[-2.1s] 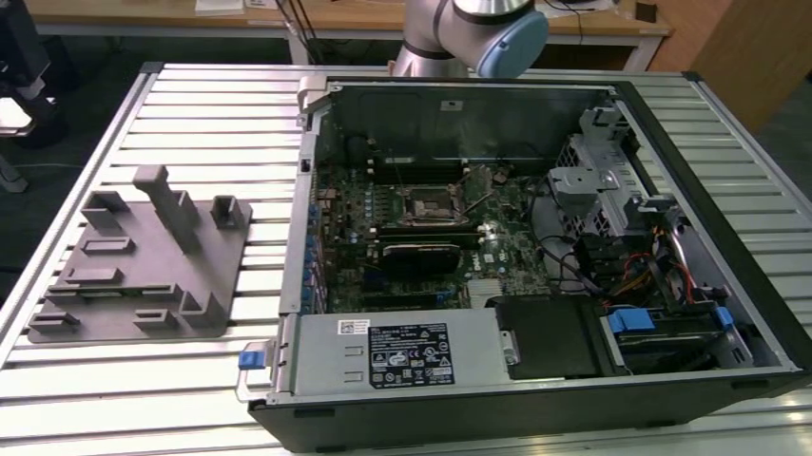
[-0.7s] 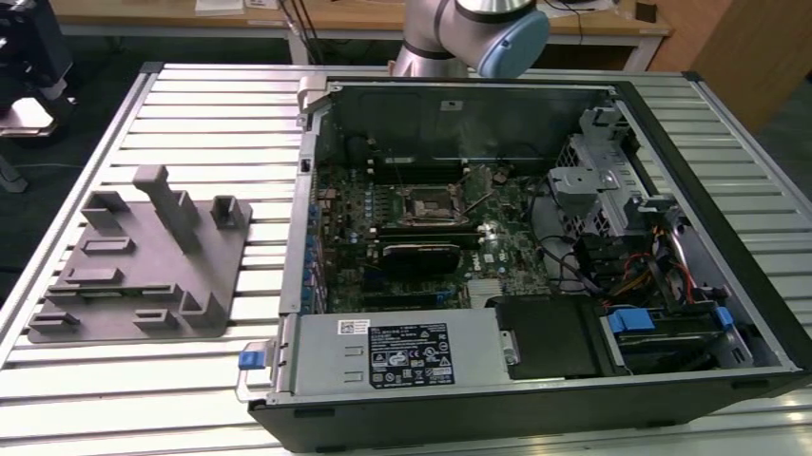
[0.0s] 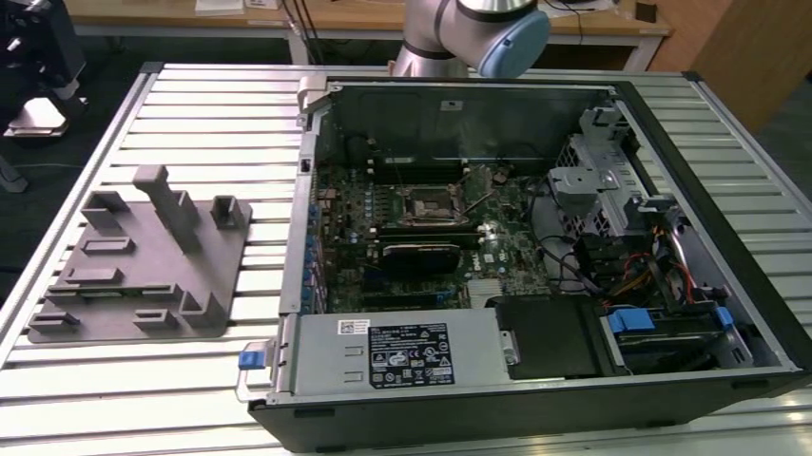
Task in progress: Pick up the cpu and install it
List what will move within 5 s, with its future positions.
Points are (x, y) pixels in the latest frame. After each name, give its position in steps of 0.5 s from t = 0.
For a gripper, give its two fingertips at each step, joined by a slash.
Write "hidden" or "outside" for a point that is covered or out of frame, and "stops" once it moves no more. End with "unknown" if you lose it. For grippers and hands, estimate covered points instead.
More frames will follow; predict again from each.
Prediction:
square silver CPU chip: (37, 118) (44, 118) (51, 118) (57, 118) (63, 118) (69, 118) (76, 118) (82, 118) (89, 118) (95, 118) (102, 118)
gripper: (77, 118)/(27, 119) (83, 118)/(33, 119) (90, 118)/(40, 119) (96, 118)/(46, 119) (102, 118)/(52, 119) (108, 118)/(58, 119) (114, 118)/(65, 119) (120, 118)/(71, 119) (126, 118)/(77, 119) (132, 118)/(83, 119) (138, 118)/(88, 119)

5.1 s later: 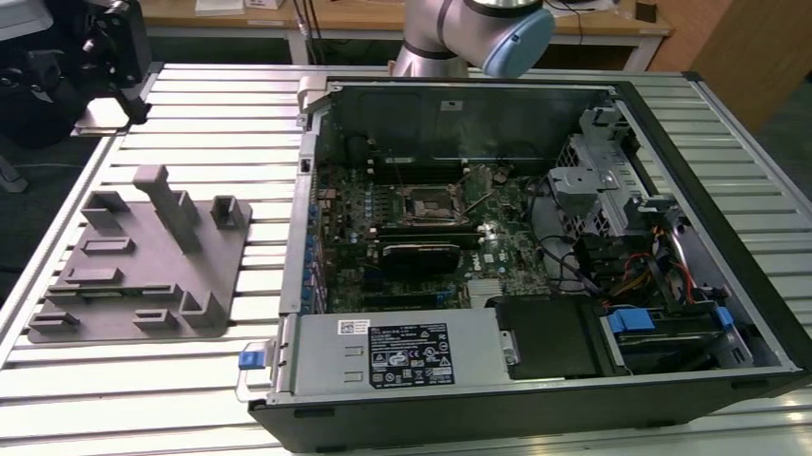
square silver CPU chip: (103, 118) (109, 118) (114, 118) (121, 118) (128, 118) (135, 118) (144, 117) (151, 117) (161, 117) (174, 117) (189, 117)
gripper: (139, 118)/(89, 119) (144, 118)/(95, 119) (150, 118)/(101, 119) (154, 118)/(105, 119) (162, 118)/(113, 119) (170, 118)/(120, 119) (176, 118)/(127, 119) (184, 118)/(135, 119) (193, 118)/(144, 119) (205, 118)/(156, 119) (219, 118)/(170, 119)

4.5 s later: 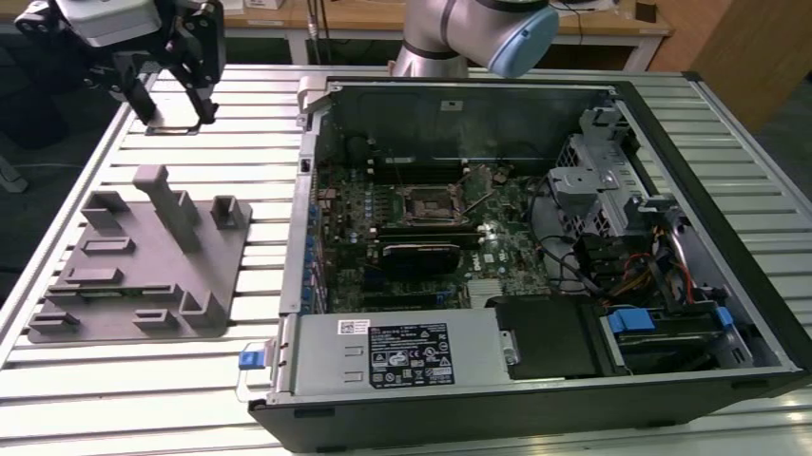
square silver CPU chip: (174, 117) (189, 117) (203, 117) (216, 117) (230, 117) (243, 117) (256, 117) (271, 117) (285, 117) (299, 117) (313, 117)
gripper: (205, 118)/(156, 119) (219, 118)/(170, 119) (234, 118)/(185, 119) (248, 118)/(199, 119) (259, 118)/(211, 119) (271, 118)/(223, 119) (284, 118)/(236, 119) (298, 118)/(250, 119) (311, 118)/(264, 119) (325, 118)/(278, 119) (338, 118)/(291, 119)

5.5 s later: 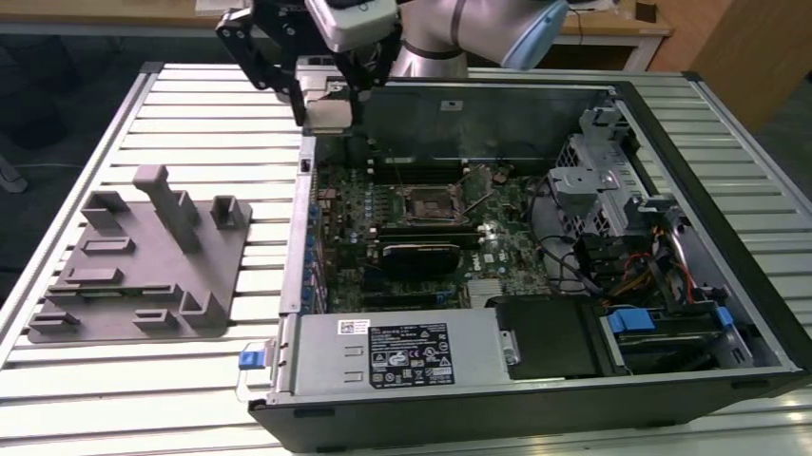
square silver CPU chip: (329, 118) (343, 121) (356, 124) (367, 129) (378, 133) (388, 135) (399, 137) (409, 138) (419, 140) (428, 142) (434, 145)
gripper: (352, 119)/(305, 120) (367, 122)/(320, 123) (381, 126)/(335, 127) (393, 131)/(348, 131) (401, 135)/(357, 135) (409, 137)/(366, 138) (419, 139)/(377, 140) (429, 141)/(387, 141) (438, 142)/(397, 142) (446, 145)/(407, 145) (452, 147)/(413, 147)

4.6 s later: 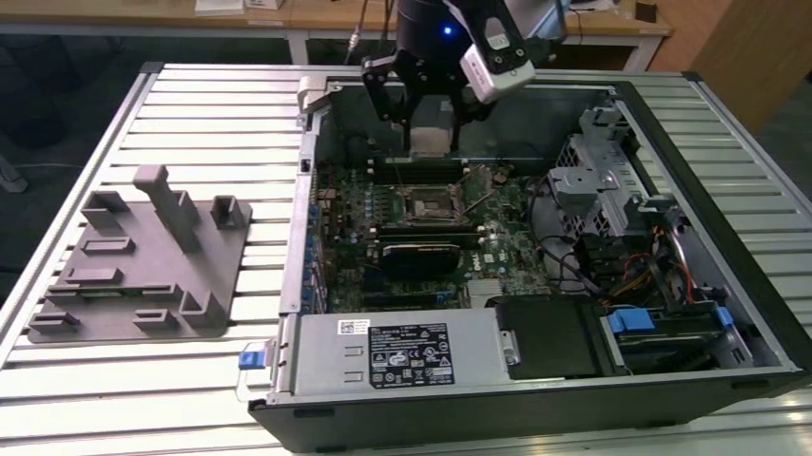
square silver CPU chip: (430, 143) (436, 145) (441, 148) (443, 151) stops
gripper: (448, 145)/(408, 145) (453, 147)/(415, 147) (459, 149)/(421, 149) (460, 153)/(423, 152) (460, 153)/(423, 153) (460, 153)/(423, 153) (460, 153)/(423, 153) (461, 154)/(424, 153) stops

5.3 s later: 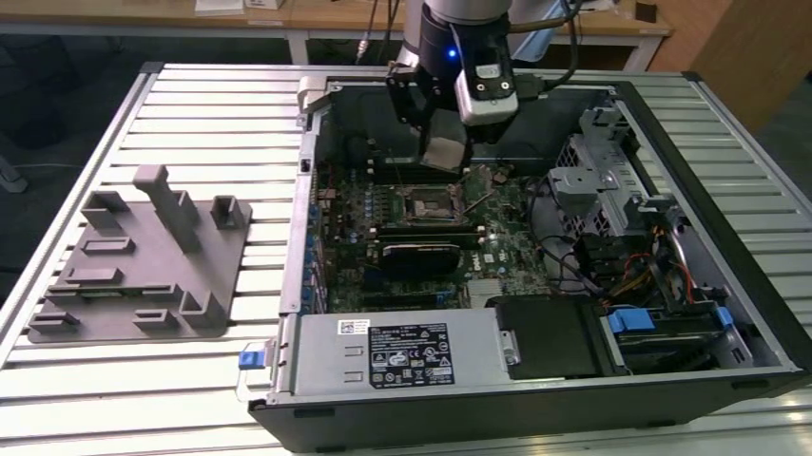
gripper: (462, 161)/(427, 152) (462, 163)/(428, 152) (462, 165)/(429, 152) (462, 167)/(430, 152) (462, 169)/(431, 152) (461, 171)/(433, 152) (460, 172)/(435, 152) (459, 174)/(436, 152) stops

